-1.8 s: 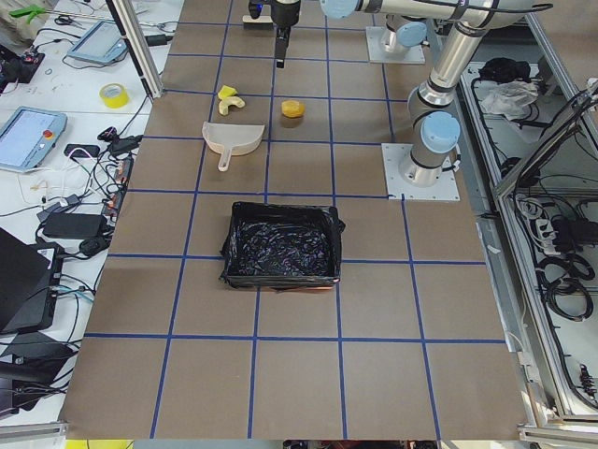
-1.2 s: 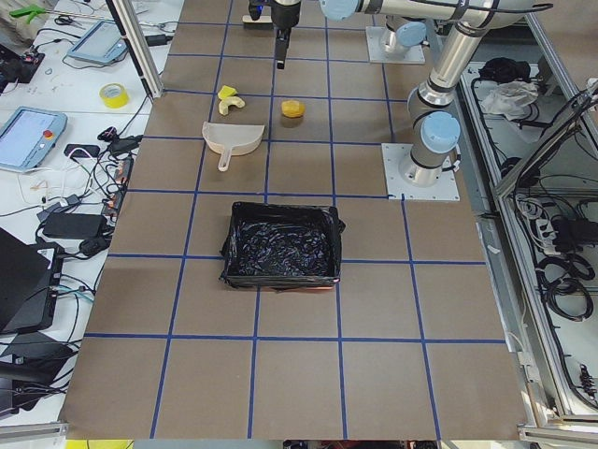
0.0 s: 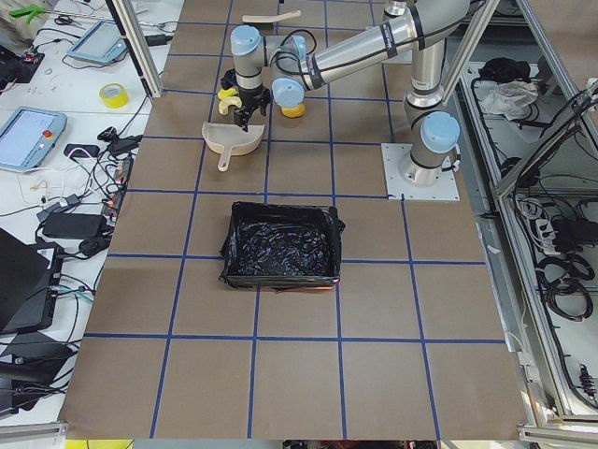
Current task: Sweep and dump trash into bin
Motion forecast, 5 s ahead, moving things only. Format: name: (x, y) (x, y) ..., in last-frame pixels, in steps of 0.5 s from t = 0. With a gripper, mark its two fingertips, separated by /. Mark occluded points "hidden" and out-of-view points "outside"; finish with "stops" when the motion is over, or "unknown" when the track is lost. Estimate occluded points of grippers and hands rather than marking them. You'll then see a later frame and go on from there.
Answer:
beige hand brush with black bristles: (266, 20) (266, 20) (266, 20) (266, 20) (266, 20) (266, 20) (255, 19) (245, 19) (240, 28) (241, 52) (241, 77)
robot's left gripper: (248, 129)/(263, 114) (226, 139)/(251, 134) (216, 146)/(242, 148) (217, 155)/(242, 156) (216, 160)/(241, 160) (221, 161)/(235, 161) stops
robot's right gripper: (282, 4)/outside (280, 16)/(280, 4) (288, 24)/(287, 13) (288, 23)/(287, 15) (287, 23)/(287, 17) (286, 21)/(286, 18) (275, 11)/(275, 8) (264, 15)/(264, 11) (263, 33)/(264, 30) (260, 56)/(261, 52) (260, 79)/(260, 75)

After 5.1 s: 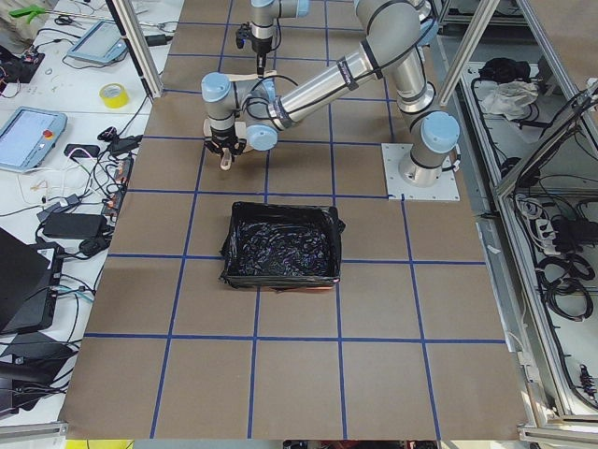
beige hand brush with black bristles: (241, 81) (243, 91) (245, 100) (247, 109) (250, 113) (253, 113) (256, 110) (260, 107) (263, 105) stops
robot's right gripper: (260, 81)/(261, 77) (262, 90)/(263, 86) (266, 98)/(267, 95) (270, 109)/(272, 106) (273, 115)/(275, 112) (278, 119)/(281, 116) (282, 117)/(285, 114) (284, 111)/(286, 108) (287, 107)/(290, 104) (290, 110)/(293, 108) (285, 116)/(286, 113)

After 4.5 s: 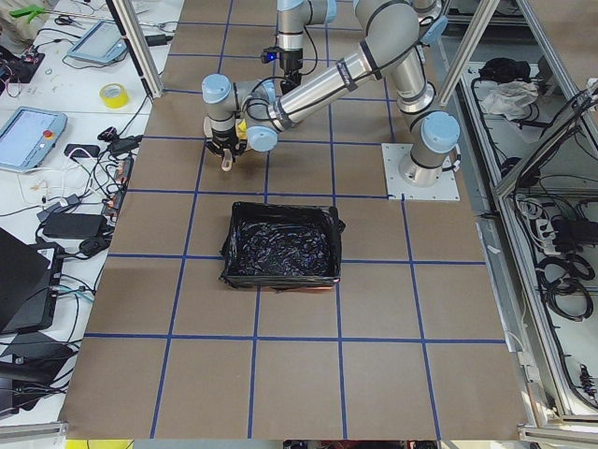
beige dustpan: (232, 137) (232, 137) (232, 137) (235, 136) (245, 135) (272, 137) (299, 139) (297, 139) (293, 138) stops
beige hand brush with black bristles: (265, 102) (261, 102) (257, 102) (260, 91) (271, 74) (286, 78) (301, 82) (300, 91) (297, 100) (295, 109) (294, 114)
yellow sponge piece: (240, 125) (240, 125) (240, 125) (244, 126) (255, 127) (281, 129) (306, 131) (304, 128) (301, 125) (298, 123) hidden
pale curved peel piece: (238, 133) (238, 133) (238, 133) (242, 133) (253, 134) (281, 135) (309, 137) hidden hidden hidden hidden
robot's left gripper: (225, 160)/(234, 161) (225, 160)/(234, 161) (225, 160)/(234, 161) (226, 158)/(235, 159) (238, 158)/(247, 160) (280, 161)/(289, 161) (290, 161)/(298, 161) (284, 159)/(292, 160) stops
robot's right gripper: (290, 111)/(293, 108) (284, 116)/(285, 113) (275, 110)/(276, 107) (280, 98)/(281, 94) (301, 73)/(302, 69) (321, 77)/(321, 72) (322, 90)/(323, 85) (321, 99)/(322, 95) (318, 108)/(319, 104) (320, 113)/(321, 109) (319, 120)/(321, 117)

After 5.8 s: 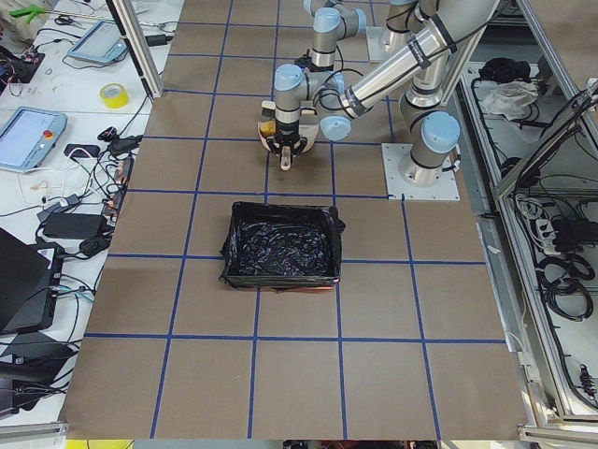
beige dustpan: (288, 138) (275, 136) (262, 134) (260, 153) (266, 193) (273, 231) (278, 245) (279, 255) (250, 235) (221, 215) (198, 178)
beige hand brush with black bristles: (292, 110) (276, 77) (261, 43) (253, 24) (252, 18) (251, 13) (252, 15) (254, 16) stops
yellow sponge piece: hidden hidden hidden hidden hidden (271, 221) (276, 243) (280, 261) (277, 258) (273, 254) (271, 252)
pale curved peel piece: hidden hidden hidden hidden hidden hidden hidden (292, 254) (300, 246) (307, 239) (312, 234)
orange-brown lump: (270, 127) (257, 125) (244, 123) (241, 143) (246, 182) (251, 219) (253, 230) (255, 238) (255, 234) (254, 229) (254, 226)
robot's left gripper: (282, 161)/(290, 162) (277, 159)/(286, 160) (261, 159)/(271, 159) (258, 172)/(268, 171) (269, 214)/(281, 212) (277, 261)/(289, 259) (275, 286)/(288, 285) (268, 281)/(281, 282) (252, 267)/(265, 268) (211, 249)/(224, 253) (169, 184)/(182, 191)
robot's right gripper: (318, 119)/(319, 115) (307, 97)/(308, 94) (285, 51)/(286, 47) (271, 15)/(272, 12) (268, 9)/(268, 6) (270, 15)/(270, 11) (273, 18)/(273, 14) (274, 20)/(274, 17) (275, 22)/(275, 19) (277, 22)/(277, 17) (274, 16)/(275, 6)

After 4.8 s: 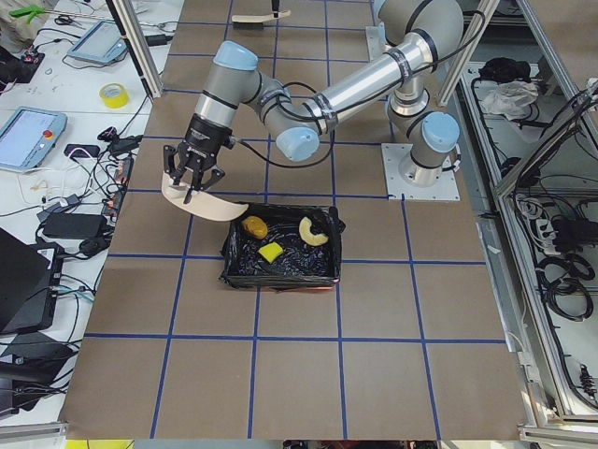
beige dustpan: (203, 202) (189, 137) (199, 130) (211, 131) (221, 134) (230, 138) stops
robot's left gripper: (177, 209)/(190, 216) (171, 158)/(182, 163) (186, 152)/(196, 154) (208, 160)/(217, 160) (217, 161)/(226, 161) (214, 154)/(229, 156) (217, 111)/(244, 111) (257, 88)/(283, 82) (267, 82)/(280, 66) (268, 85)/(267, 65) (269, 85)/(267, 65)
robot's right gripper: (275, 21)/(276, 11) outside outside outside outside outside outside outside stops

